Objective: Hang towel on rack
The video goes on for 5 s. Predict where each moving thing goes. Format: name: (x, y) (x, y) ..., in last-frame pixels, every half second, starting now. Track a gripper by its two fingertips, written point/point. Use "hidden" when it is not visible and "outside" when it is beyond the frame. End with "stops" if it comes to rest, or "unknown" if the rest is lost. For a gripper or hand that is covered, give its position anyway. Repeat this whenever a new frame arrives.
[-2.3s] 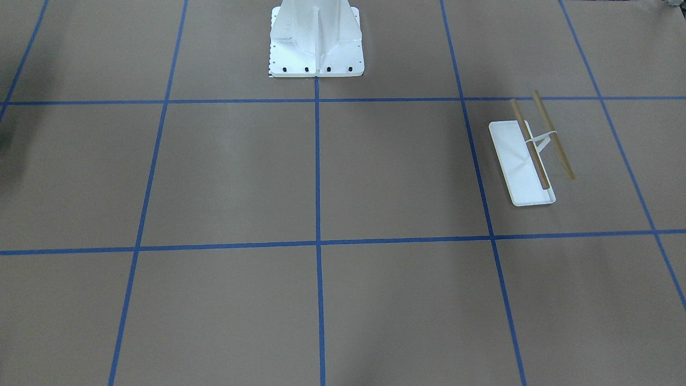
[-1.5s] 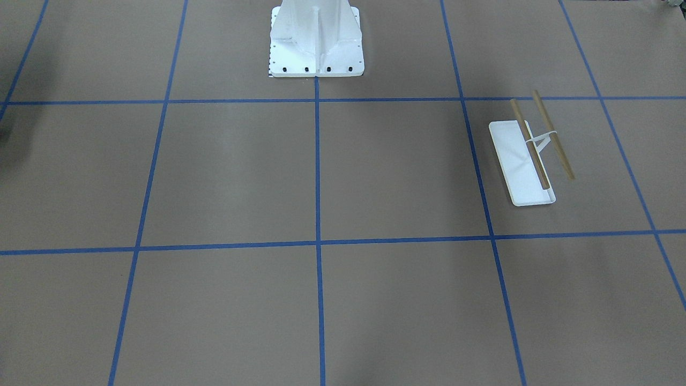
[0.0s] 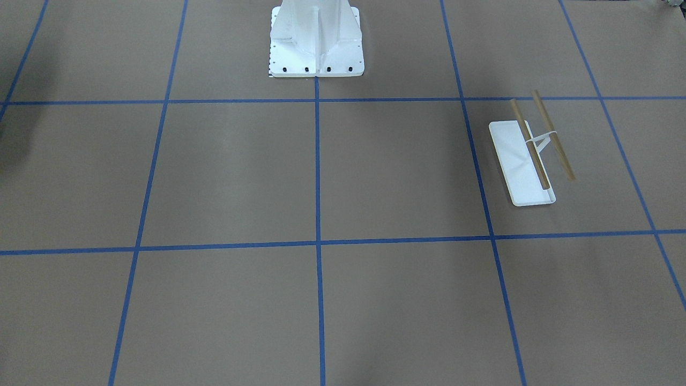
grey and blue towel: hidden hidden hidden hidden hidden hidden hidden (16, 201) (94, 178) (171, 156) (226, 133)
robot's left gripper: outside outside outside outside outside outside outside outside outside/(656, 173) (562, 185)/(526, 191) (445, 168)/(409, 183)
robot's right gripper: outside outside outside outside outside outside outside outside (14, 131)/(13, 131) (127, 90)/(127, 90) (201, 61)/(201, 61)

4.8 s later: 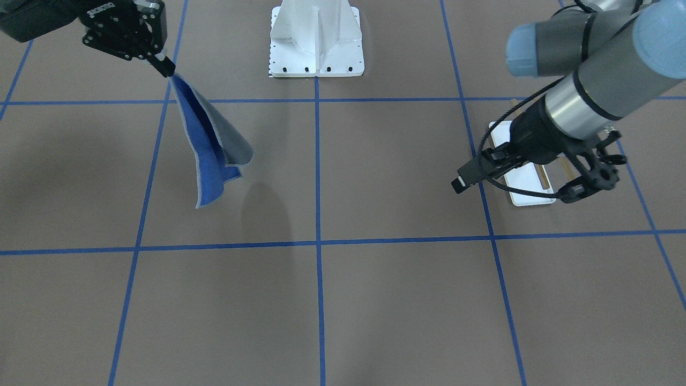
grey and blue towel: (213, 144) (242, 119) (259, 111) (269, 113) (280, 114) (283, 120) (281, 128) (279, 135) (278, 136) (278, 136) (288, 138)
robot's left gripper: (492, 177)/(456, 189) (404, 157)/(367, 172) (342, 147)/(302, 160) (327, 150)/(287, 162) (329, 152)/(289, 164) (330, 153)/(291, 165) (327, 152)/(289, 165) (324, 151)/(288, 163) (322, 151)/(289, 162) (306, 157)/(302, 159) (307, 161)/(307, 161)
robot's right gripper: (172, 73)/(172, 74) (226, 53)/(226, 53) (272, 39)/(272, 40) (283, 38)/(282, 38) (275, 46)/(275, 46) (261, 59)/(260, 59) (262, 63)/(262, 63) (265, 68)/(265, 68) (265, 68)/(265, 68) (263, 66)/(263, 66) (259, 63)/(257, 63)

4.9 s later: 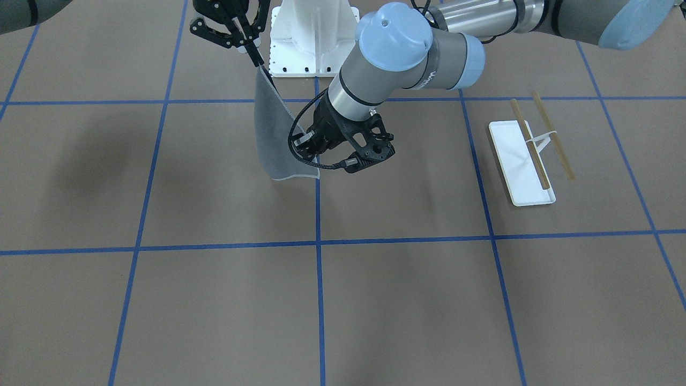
grey and blue towel: (280, 134) (323, 155) (367, 176) (435, 172) (497, 156) (535, 147) (543, 147) (547, 149) (549, 150) (545, 151) (541, 151)
robot's left gripper: (306, 160)/(305, 160) (329, 165)/(329, 165) (386, 162)/(386, 162) (452, 151)/(452, 151) (525, 137)/(525, 137) (582, 131)/(582, 131) (599, 131)/(598, 131) (609, 136)/(608, 136) (622, 140)/(606, 140) (666, 152)/(626, 151) outside/(660, 168)
robot's right gripper: (260, 64)/(260, 64) (243, 49)/(211, 63) (183, 65)/(129, 74) (122, 98)/(64, 102) (74, 124)/(15, 129) (65, 131)/(7, 137) (60, 132)/(2, 138) (59, 132)/(0, 138) (57, 132)/outside (42, 134)/outside outside

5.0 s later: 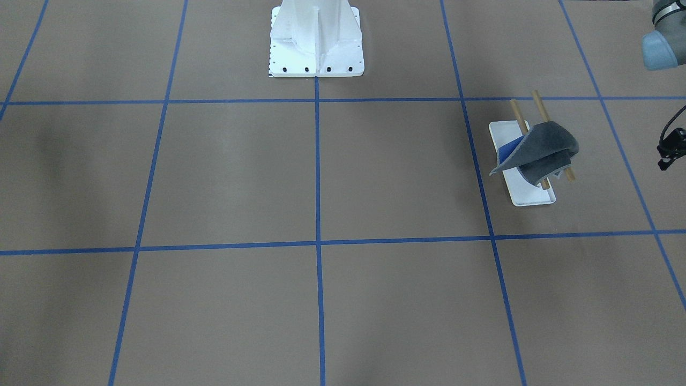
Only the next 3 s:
robot's left gripper: outside/(662, 169) outside/(677, 161) outside stops

